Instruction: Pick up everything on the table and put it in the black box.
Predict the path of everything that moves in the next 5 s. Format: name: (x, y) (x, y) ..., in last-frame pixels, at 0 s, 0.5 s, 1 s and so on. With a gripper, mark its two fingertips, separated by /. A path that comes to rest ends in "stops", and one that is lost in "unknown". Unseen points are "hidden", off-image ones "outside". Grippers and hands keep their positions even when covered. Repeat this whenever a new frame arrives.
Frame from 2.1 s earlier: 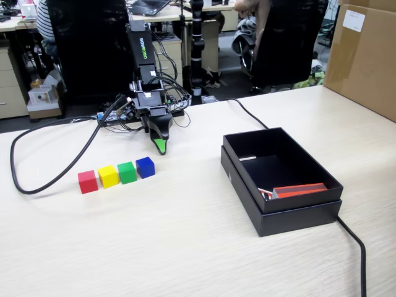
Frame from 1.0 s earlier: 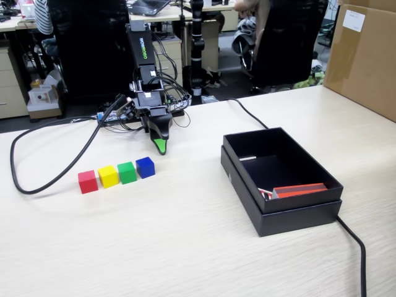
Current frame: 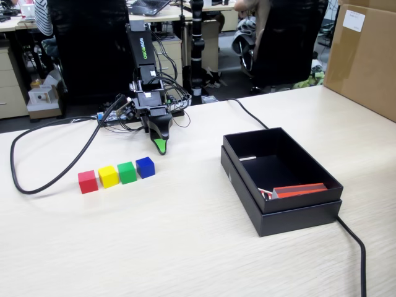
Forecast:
black robot gripper: (163, 153)/(165, 139) (163, 153)/(165, 139) (163, 153)/(165, 139) (163, 153)/(165, 139) (163, 153)/(165, 139) (163, 153)/(165, 139) (158, 144)/(160, 135) (154, 134)/(155, 131) (143, 131)/(143, 133) (105, 150)/(103, 159) (83, 166)/(80, 178)

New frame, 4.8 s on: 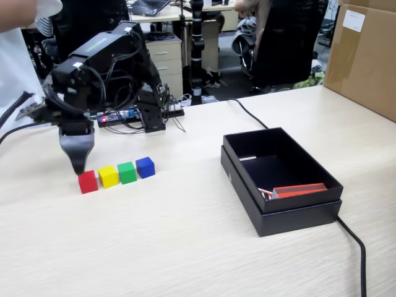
red cube: (88, 182) (85, 182) (132, 155) (216, 128) (242, 159) (258, 178) stops
yellow cube: (108, 176) (108, 176) (108, 176) (108, 176) (108, 176) (108, 176) (108, 176) (108, 177) (105, 178) (130, 175) (197, 164)
black robot gripper: (83, 162)/(79, 174) (84, 173)/(80, 185) (130, 156)/(134, 164) (207, 128)/(224, 129) (230, 147)/(251, 147) (217, 147)/(236, 149) (129, 145)/(139, 152) (105, 161)/(109, 172) (104, 171)/(106, 181) (128, 172)/(132, 182) (193, 160)/(201, 168)

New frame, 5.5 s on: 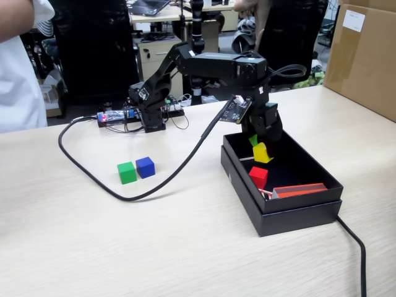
yellow cube: (264, 152) (256, 164) stops
green cube: (127, 173) (127, 173) (127, 173) (127, 173) (127, 173) (163, 164) (222, 149) (260, 144) (260, 160) (260, 169) (260, 169)
black robot gripper: (257, 149)/(270, 155) (245, 142)/(266, 141) (162, 134)/(173, 139) (128, 153)/(133, 161) (124, 169)/(127, 179) (159, 163)/(166, 173) (215, 147)/(228, 155) (249, 137)/(265, 141) (234, 127)/(253, 125) (179, 124)/(194, 124) (147, 140)/(158, 152)

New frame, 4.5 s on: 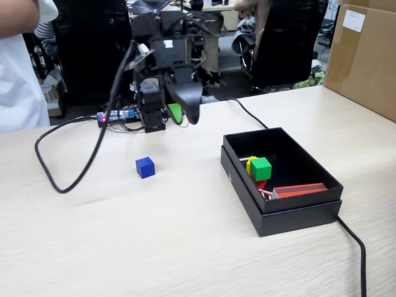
blue cube: (145, 168) (145, 168) (145, 168) (145, 168) (151, 160) (184, 131) (235, 130) (258, 147) (256, 153) stops
black robot gripper: (179, 124)/(194, 124) (147, 140)/(158, 152) (142, 164)/(148, 174) (143, 166)/(149, 177) (147, 157)/(150, 164) (176, 129)/(183, 132) (225, 126)/(238, 130) (248, 139)/(267, 139) (225, 120)/(247, 115) (158, 114)/(161, 106) (160, 142)/(163, 134)

